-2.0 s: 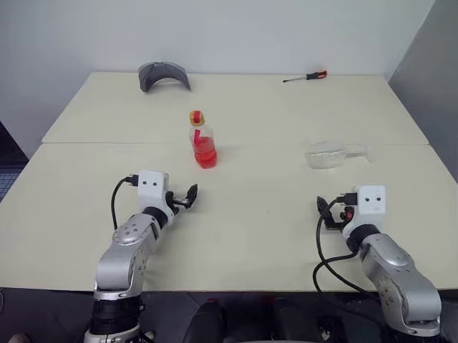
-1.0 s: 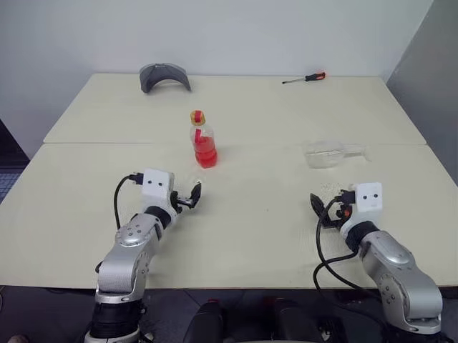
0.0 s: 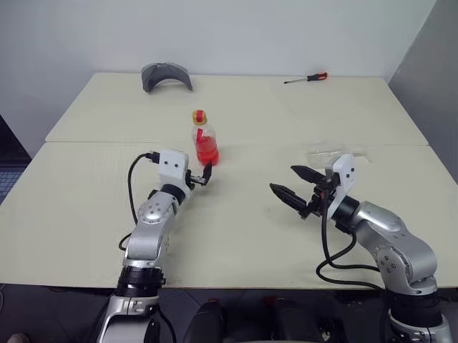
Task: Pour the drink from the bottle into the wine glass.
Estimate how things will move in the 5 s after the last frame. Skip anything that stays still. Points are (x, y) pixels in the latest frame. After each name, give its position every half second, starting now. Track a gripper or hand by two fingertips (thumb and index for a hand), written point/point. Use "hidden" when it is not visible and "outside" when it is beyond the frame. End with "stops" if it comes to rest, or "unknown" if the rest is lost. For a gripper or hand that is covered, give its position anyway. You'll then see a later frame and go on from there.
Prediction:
plastic bottle of red drink: (204, 141) (204, 141) (204, 141) (205, 141) (218, 139) (244, 150) (247, 152) (245, 151) (225, 154) (228, 156) (233, 144)
yellow bottle cap with red stripe: (198, 116) (198, 116) (198, 116) (200, 116) (215, 113) (246, 120) (249, 123) (247, 121) (220, 115) (226, 120) (232, 109)
left gripper: (175, 157)/(211, 161) (184, 146)/(219, 150) (190, 139)/(223, 142) (193, 136)/(219, 139) (212, 131)/(233, 137) (246, 141)/(260, 154) (249, 144)/(263, 159) (248, 142)/(260, 155) (237, 146)/(246, 160) (237, 147)/(247, 161) (238, 136)/(250, 149)
right gripper: (270, 184)/(291, 166) (268, 179)/(289, 162) (269, 180)/(291, 162) (271, 181)/(293, 163) (268, 148)/(294, 132) (242, 129)/(266, 113) (238, 121)/(252, 114) (238, 119)/(245, 113) (210, 115)/(211, 105) (227, 110)/(238, 93) (228, 108)/(248, 91)

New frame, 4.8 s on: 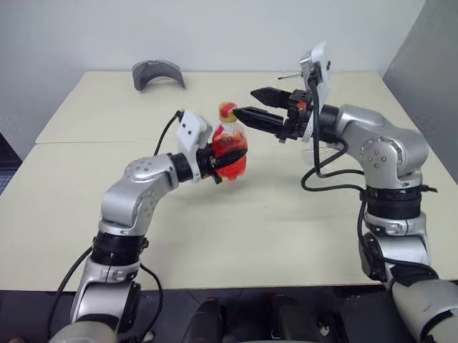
plastic bottle of red drink: (230, 145) (237, 141) (239, 141) (237, 143) (233, 154) (219, 155) (228, 134) (231, 135) (231, 135) (223, 151) (220, 157)
yellow bottle cap with red stripe: (228, 111) (237, 107) (238, 107) (236, 108) (232, 118) (216, 121) (224, 99) (229, 100) (229, 101) (220, 115) (217, 120)
left gripper: (235, 137)/(248, 150) (243, 134)/(255, 146) (244, 133)/(257, 146) (243, 135)/(256, 148) (242, 146)/(253, 160) (224, 145)/(238, 159) (231, 125)/(246, 137) (234, 127)/(248, 139) (234, 127)/(248, 139) (231, 142)/(243, 155) (231, 148)/(241, 163)
right gripper: (233, 111)/(250, 92) (222, 105)/(243, 89) (221, 100)/(234, 92) (222, 101)/(230, 93) (212, 121)/(214, 102) (220, 119)/(229, 98) (215, 100)/(237, 84) (206, 98)/(226, 84) (209, 96)/(221, 87) (203, 113)/(207, 102) (201, 120)/(201, 107)

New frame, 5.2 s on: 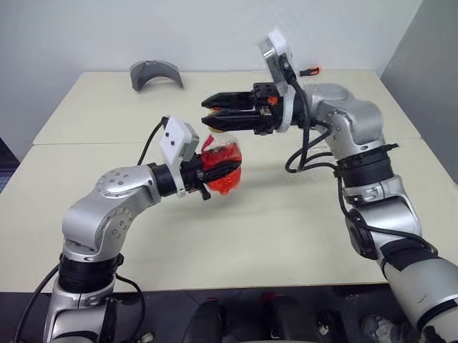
plastic bottle of red drink: (221, 156) (222, 141) (227, 135) (227, 136) (227, 134) (227, 133) (226, 133) (228, 130) (224, 143) (221, 155) (215, 169)
yellow bottle cap with red stripe: (218, 119) (218, 104) (225, 99) (225, 101) (224, 98) (224, 96) (223, 96) (225, 93) (221, 106) (217, 118) (211, 132)
left gripper: (231, 148)/(241, 162) (229, 133)/(241, 146) (233, 128)/(245, 140) (233, 129)/(245, 142) (233, 127)/(245, 140) (233, 126)/(245, 139) (232, 126)/(245, 139) (233, 124)/(247, 136) (232, 136)/(244, 149) (230, 148)/(242, 162) (227, 161)/(238, 176)
right gripper: (201, 119)/(201, 104) (216, 106)/(229, 83) (208, 97)/(227, 77) (219, 96)/(238, 75) (211, 92)/(230, 73) (208, 90)/(228, 71) (256, 97)/(275, 79) (216, 111)/(233, 91) (212, 118)/(223, 100) (207, 125)/(212, 110) (201, 136)/(200, 121)

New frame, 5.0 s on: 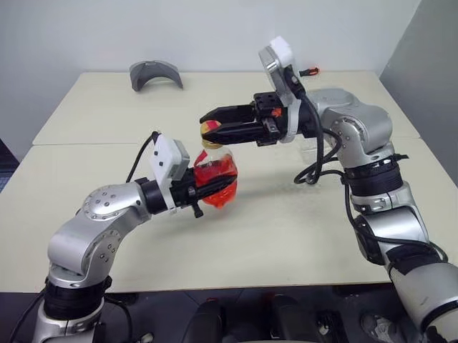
plastic bottle of red drink: (215, 169) (223, 181) (246, 176) (247, 171) (213, 156) (160, 147) (152, 151) stops
yellow bottle cap with red stripe: (211, 132) (268, 108) (334, 175) (333, 191) (333, 191) hidden hidden hidden hidden hidden (333, 191)
left gripper: (227, 161)/(238, 176) (232, 172)/(242, 187) (251, 167)/(263, 181) (253, 164)/(265, 177) (211, 149)/(230, 159) (148, 141)/(173, 144) (137, 144)/(163, 145) (130, 151)/(163, 153) (135, 171)/(175, 177) (191, 188)/(216, 207) (237, 176)/(255, 201)
right gripper: (201, 136)/(200, 121) (257, 113)/(260, 99) (324, 172)/(339, 168) (320, 188)/(342, 183) (308, 176)/(341, 163) (242, 181)/(260, 157) (229, 172)/(247, 149) (235, 164)/(256, 144) (245, 166)/(266, 147) (296, 175)/(322, 156) (361, 165)/(395, 141)

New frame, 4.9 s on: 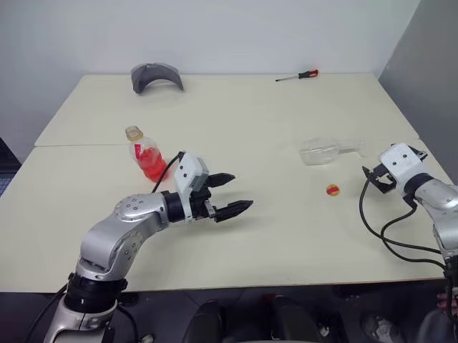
clear wine glass: (335, 154) (335, 154) (335, 154) (335, 154) (334, 152) (334, 151) (333, 151) (335, 151) (334, 149) (308, 138) (266, 122)
left gripper: (235, 177)/(253, 202) (243, 174)/(260, 199) (239, 175)/(257, 198) (235, 173)/(254, 195) (234, 166)/(254, 188) (234, 164)/(253, 185) (234, 164)/(253, 185) (234, 164)/(253, 185) (232, 162)/(252, 183) (208, 176)/(231, 192) (168, 200)/(197, 208)
right gripper: (363, 167)/(401, 145) (356, 156)/(372, 126) (348, 161)/(361, 135) (343, 160)/(352, 136) (346, 153)/(351, 142) (346, 154)/(353, 136) (346, 159)/(357, 128) (346, 159)/(356, 128) (348, 152)/(352, 139) (317, 147)/(322, 141) (266, 143)/(272, 140)
human hand: (447, 291)/(437, 296) outside outside outside outside outside (382, 148)/(367, 134) (374, 142)/(370, 133) outside outside outside

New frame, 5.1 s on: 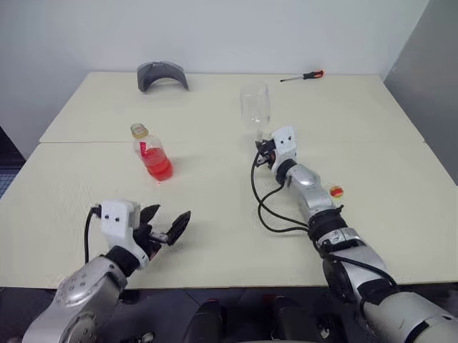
clear wine glass: (258, 119) (252, 133) (233, 149) (227, 148) (226, 147) (230, 147) stops
left gripper: (160, 205)/(190, 211) (161, 208)/(193, 214) (165, 210)/(198, 217) (165, 210)/(196, 219) (164, 211)/(195, 220) (163, 211)/(195, 219) (111, 195)/(156, 195) (112, 178)/(158, 178) (129, 162)/(172, 164) (130, 147)/(171, 149) (142, 146)/(169, 147)
right gripper: (255, 142)/(263, 139) (249, 154)/(256, 151) (230, 169)/(238, 166) (226, 166)/(233, 162) (230, 172)/(241, 164) (242, 190)/(261, 172) (261, 224)/(275, 191) (258, 224)/(271, 187) (254, 215)/(268, 177) (256, 207)/(271, 171) (256, 198)/(273, 165)

